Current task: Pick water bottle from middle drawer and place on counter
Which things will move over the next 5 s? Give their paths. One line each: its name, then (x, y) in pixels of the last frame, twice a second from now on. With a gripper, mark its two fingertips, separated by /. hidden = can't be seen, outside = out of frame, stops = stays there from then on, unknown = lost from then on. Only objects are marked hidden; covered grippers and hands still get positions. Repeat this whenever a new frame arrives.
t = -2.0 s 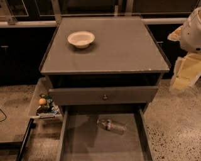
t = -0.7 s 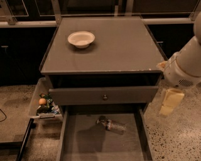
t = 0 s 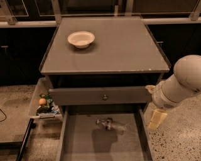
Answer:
robot gripper: (145, 87)/(150, 130) (143, 89)/(147, 131) (135, 98)/(139, 137) (129, 107)/(131, 143) (127, 114)/(128, 148) (125, 114)/(126, 147) (123, 114)/(124, 146) (120, 113)/(121, 144) (118, 113)/(118, 143) (117, 115)/(116, 142) (115, 117)/(114, 140)

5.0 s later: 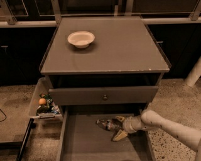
clear plastic water bottle: (112, 126) (112, 125) (112, 125) (112, 124) (115, 125) (117, 125) (121, 124) (124, 117) (125, 114) (127, 108) (133, 91)
robot gripper: (115, 117)/(114, 140) (115, 118)/(113, 137) (114, 119)/(113, 133) (114, 120)/(113, 131) (117, 120)/(116, 132) (120, 119)/(119, 132) (124, 117)/(124, 131) (127, 110)/(128, 125) (128, 107)/(129, 122) (130, 100)/(131, 116) (136, 82)/(137, 99)

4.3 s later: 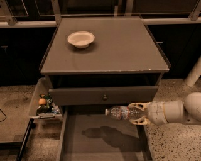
clear plastic water bottle: (125, 113) (131, 96) (137, 79) (141, 68) (141, 62) (138, 51) (134, 43) (129, 45) (126, 46) (125, 47) (124, 48)
robot gripper: (128, 106)/(129, 121) (134, 88)/(135, 105) (139, 70)/(140, 89) (143, 58)/(144, 77) (143, 53)/(143, 72) (141, 43)/(142, 61) (138, 36)/(137, 53) (133, 39)/(131, 53) (130, 40)/(128, 53) (129, 41)/(128, 55) (129, 41)/(128, 57)

